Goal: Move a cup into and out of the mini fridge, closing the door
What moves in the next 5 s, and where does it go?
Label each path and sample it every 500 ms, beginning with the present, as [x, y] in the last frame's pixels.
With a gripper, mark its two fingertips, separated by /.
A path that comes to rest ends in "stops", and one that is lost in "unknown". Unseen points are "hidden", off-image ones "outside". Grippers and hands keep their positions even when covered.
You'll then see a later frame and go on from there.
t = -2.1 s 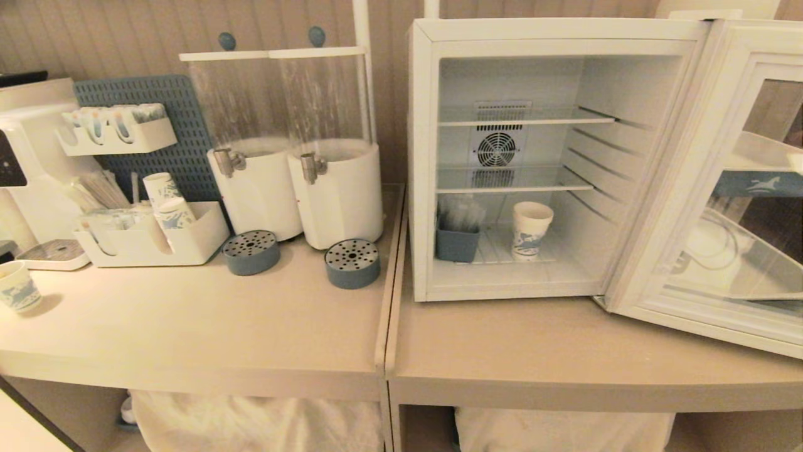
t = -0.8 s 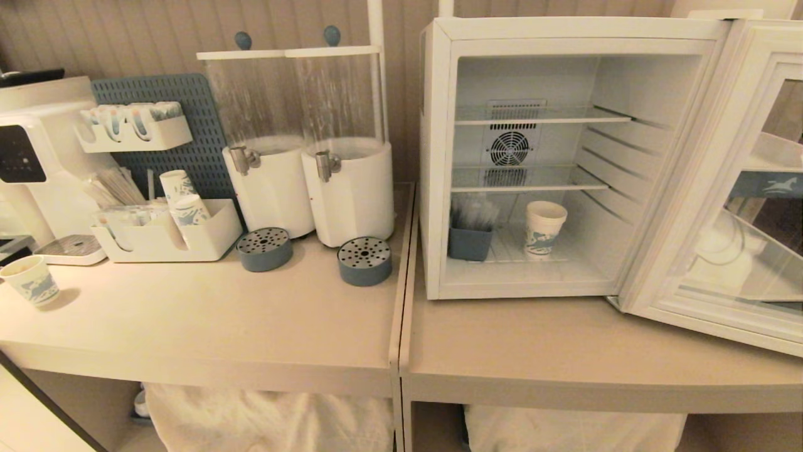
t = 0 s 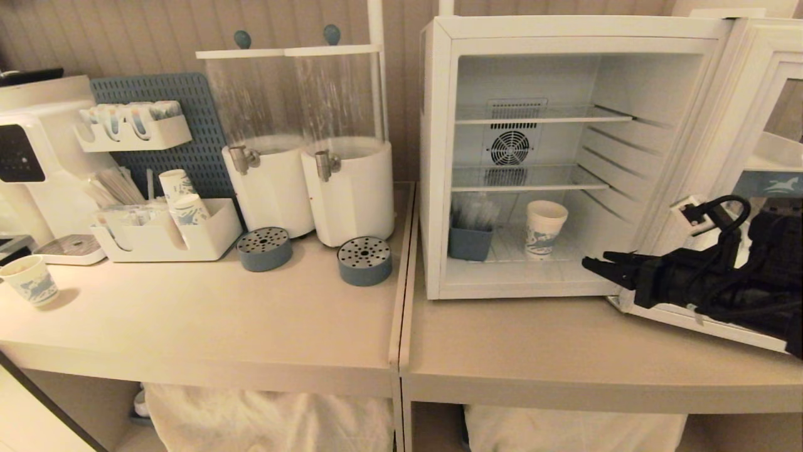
white paper cup with blue print: [543, 230] [543, 230] [543, 230] [543, 230] [543, 230] [543, 230] [545, 229] [554, 228] [569, 228] [594, 230] [690, 237]
robot's right gripper: [579, 264]/[601, 256] [549, 256]/[584, 245] [526, 258]/[564, 246] [519, 249]/[559, 238] [520, 243]/[561, 234] [521, 240]/[563, 231] [523, 236]/[563, 228] [533, 235]/[555, 231] [543, 234]/[565, 229] [566, 239]/[591, 232] [635, 249]/[666, 240]

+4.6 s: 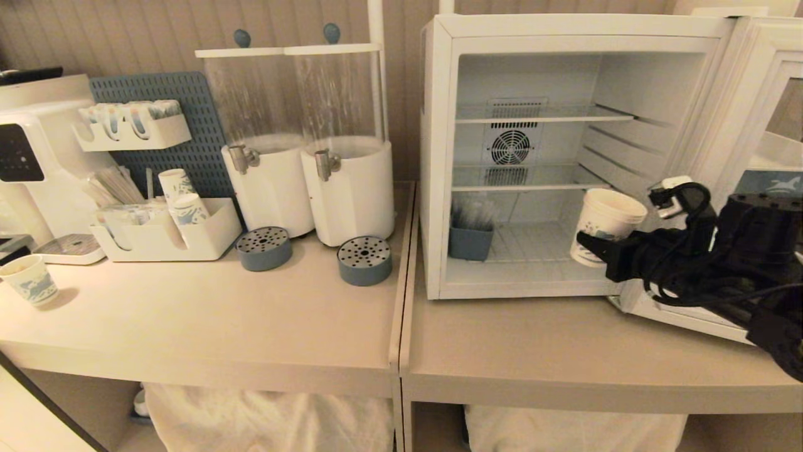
white paper cup with blue print: [606, 229] [711, 239] hidden hidden hidden hidden hidden hidden hidden hidden hidden
white mini fridge door with glass window: [759, 195] [759, 195] [759, 195] [759, 195] [759, 195] [760, 195] [778, 205] [793, 228] [798, 273] [799, 299] hidden
robot's right gripper: [575, 238]/[602, 232] [658, 253]/[690, 243] outside outside outside outside stops

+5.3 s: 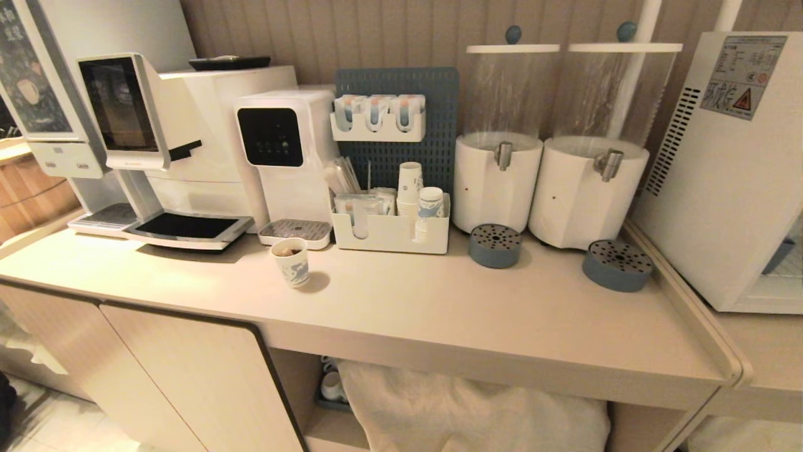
white paper cup with blue print: hidden hidden [784, 223] [658, 257] [551, 278] [543, 280] [551, 279] [559, 278] stops
robot's right gripper: outside outside outside [597, 279]/[611, 263] [527, 296]/[546, 281] [534, 298]/[555, 287] [541, 312]/[565, 300] [538, 316]/[572, 298] [561, 325]/[602, 300] [671, 311]/[741, 275] outside

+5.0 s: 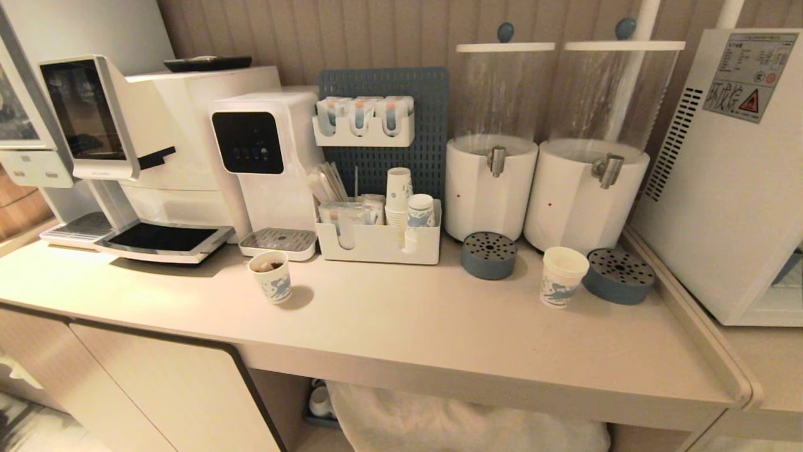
white paper cup with blue print: [562, 276] [562, 276] [562, 276] [562, 276] [562, 276] [519, 274] [510, 273] [500, 271] [446, 273] [382, 277] [353, 269]
white mini fridge door with glass window: hidden hidden hidden hidden hidden hidden hidden hidden [798, 310] [793, 285] [792, 245]

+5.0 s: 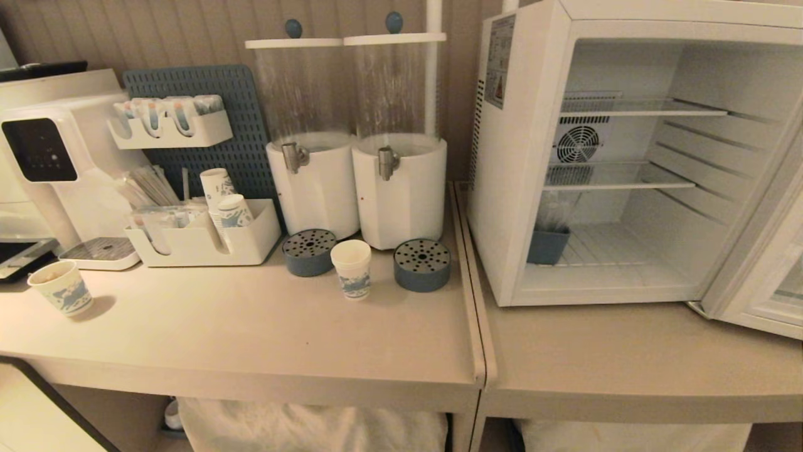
white paper cup with blue print: [353, 269] [315, 249] [297, 249] [260, 252] [201, 258] [142, 264] [96, 270] [89, 271] stops
white mini fridge door with glass window: [792, 245] [761, 177] [747, 177] [717, 177] [667, 176] [615, 176] [567, 176] stops

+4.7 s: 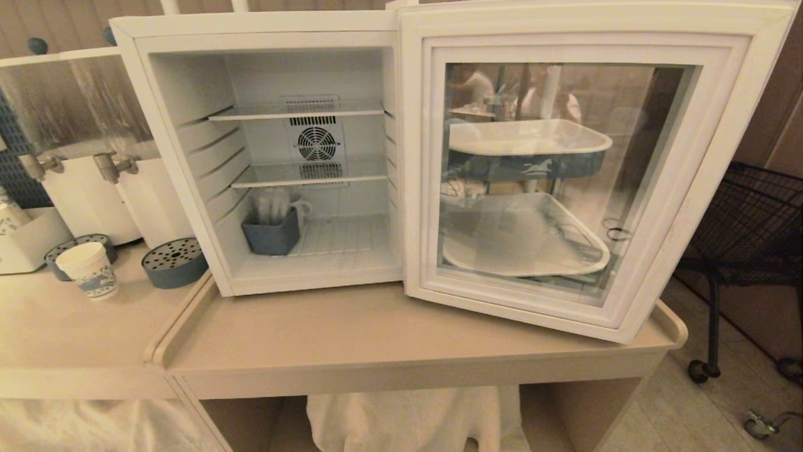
white mini fridge door with glass window: [563, 177] [564, 177] [565, 177] [568, 184] [572, 192] [561, 209] [538, 221] [463, 233] [367, 231] [285, 216] [275, 186]
robot's right gripper: outside outside [717, 127]/[763, 155] [719, 142]/[738, 161] [690, 149]/[690, 150] [666, 157]/[665, 158] [654, 117]/[652, 119] [501, 120]/[502, 122] [418, 116]/[419, 118] [373, 164]/[374, 165] [329, 220]/[331, 220]

